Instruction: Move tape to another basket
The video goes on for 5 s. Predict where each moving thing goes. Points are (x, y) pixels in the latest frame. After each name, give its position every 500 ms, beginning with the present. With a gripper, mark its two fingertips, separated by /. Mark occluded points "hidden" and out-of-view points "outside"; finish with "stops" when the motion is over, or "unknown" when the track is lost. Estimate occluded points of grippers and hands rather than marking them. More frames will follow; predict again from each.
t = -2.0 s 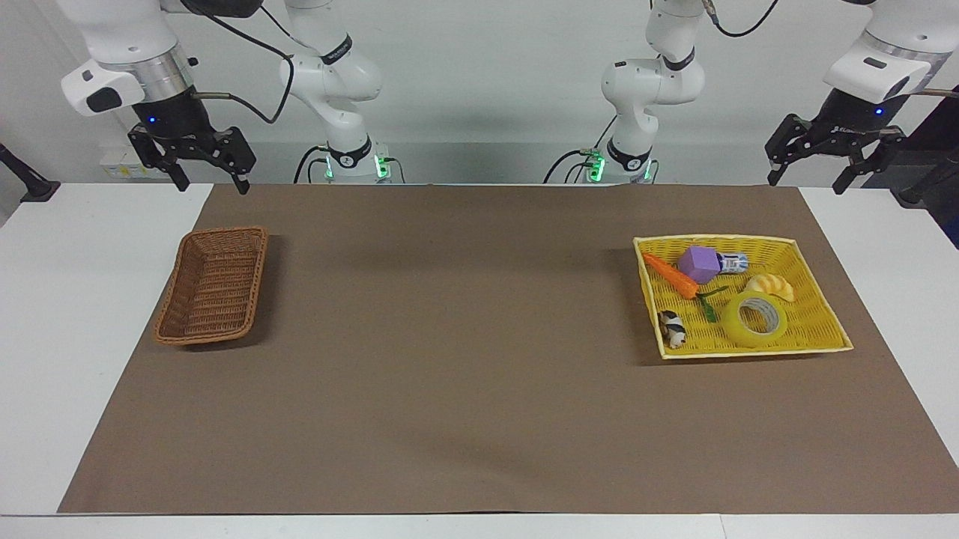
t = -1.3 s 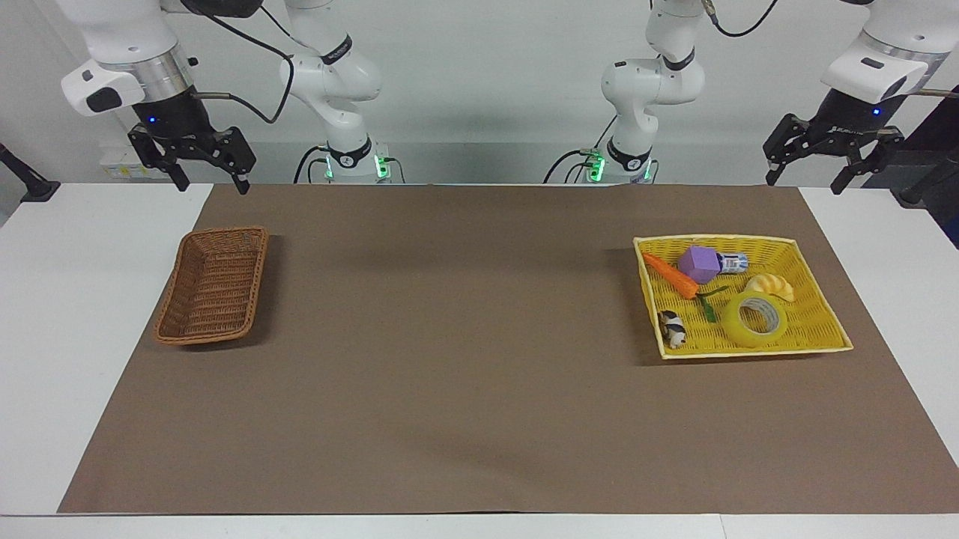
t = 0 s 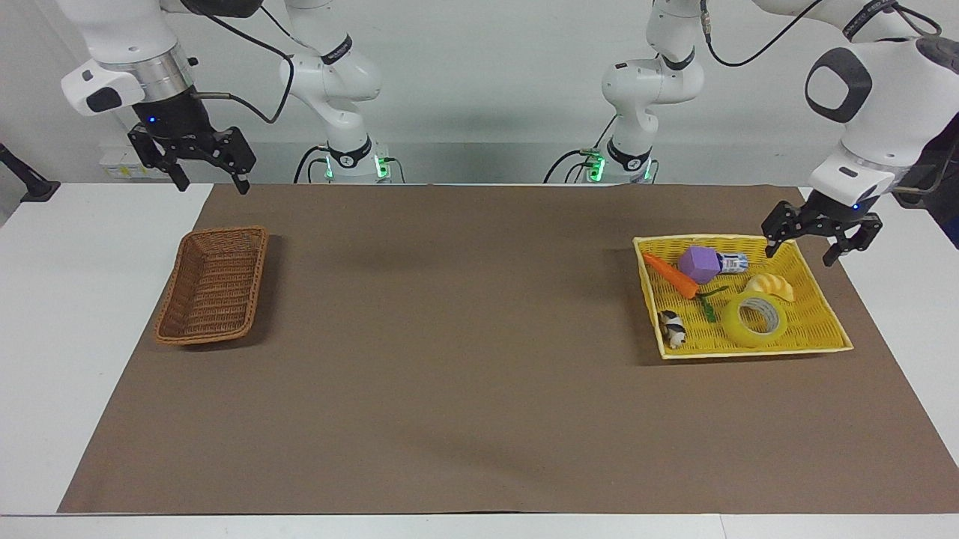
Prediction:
yellow tape roll: (754, 319) (754, 319) (754, 319) (754, 319) (758, 309) (755, 286) (678, 280) (598, 273) (532, 279) (526, 289) (520, 293)
robot's left gripper: (772, 255)/(827, 262) (772, 303)/(820, 308) (763, 317)/(807, 322) (766, 317)/(785, 319) (782, 318)/(793, 319) (780, 290)/(791, 292) (699, 285)/(710, 287) (611, 279)/(621, 281) (549, 283)/(558, 285) (543, 292)/(553, 294) (537, 297)/(546, 298)
robot's right gripper: (187, 187)/(243, 190) (187, 187)/(243, 190) (187, 187)/(243, 190) (186, 187)/(242, 190) (187, 187)/(244, 190) (255, 211)/(308, 206) (353, 256)/(395, 244) (450, 292)/(486, 280) (497, 294)/(532, 281) (493, 299)/(528, 284) (503, 299)/(518, 292)

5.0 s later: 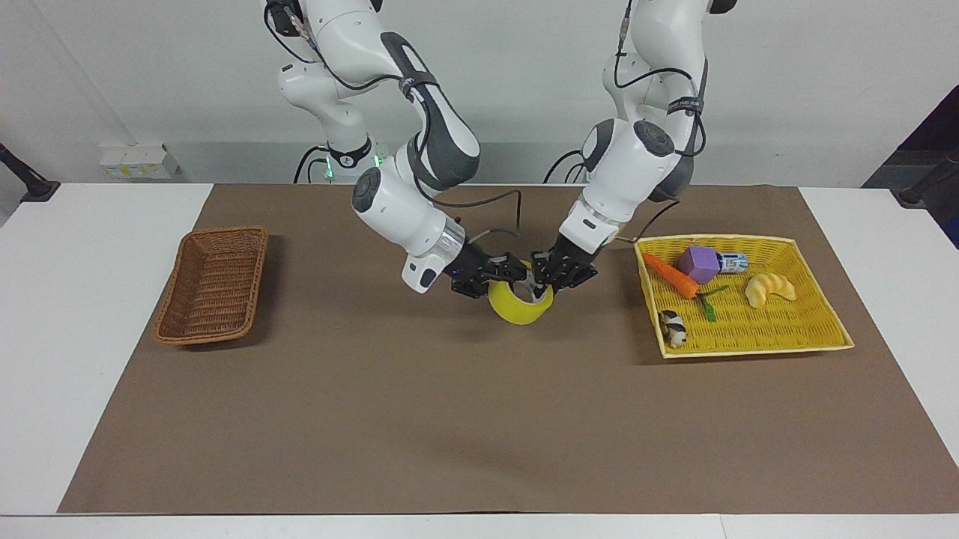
yellow tape roll: (520, 293) (517, 292) (509, 292) (472, 296) (386, 299) (310, 280) (270, 242) (221, 243) (206, 262) (203, 278) (208, 279)
robot's left gripper: (537, 297)/(546, 298) (536, 297)/(549, 299) (558, 296)/(597, 300) (654, 287)/(700, 294) (721, 235)/(778, 244) (737, 193)/(797, 202) (747, 187)/(807, 196) stops
robot's right gripper: (504, 298)/(518, 293) (511, 296)/(511, 296) (502, 297)/(502, 297) (462, 302)/(462, 302) (379, 304)/(379, 304) (296, 281)/(296, 281) (256, 240)/(256, 240) (206, 240)/(206, 240) (191, 267)/(191, 267) (190, 280)/(202, 281) (161, 270)/(208, 275)

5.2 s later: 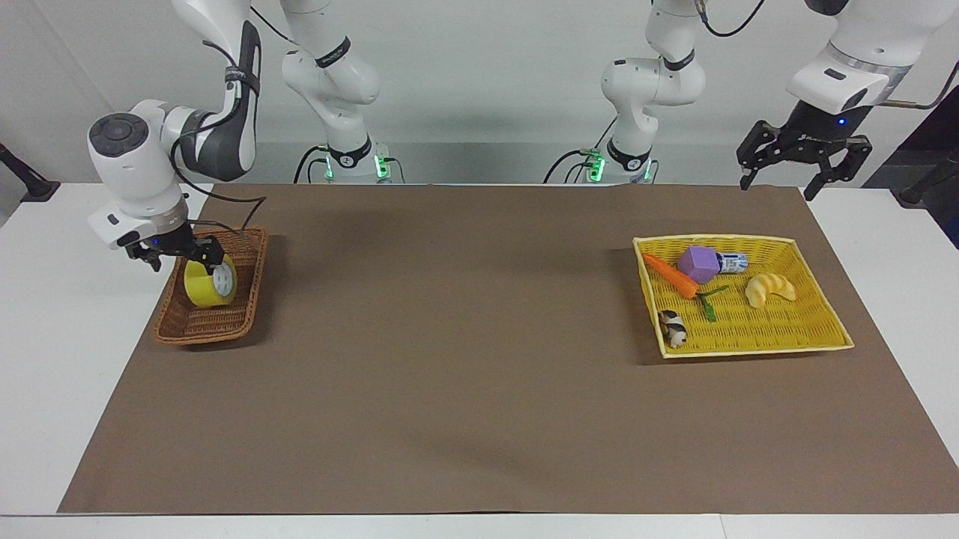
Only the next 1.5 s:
robot's right gripper: (159, 269)/(208, 273) (184, 260)/(236, 268) (215, 227)/(266, 235) (214, 186)/(267, 192)

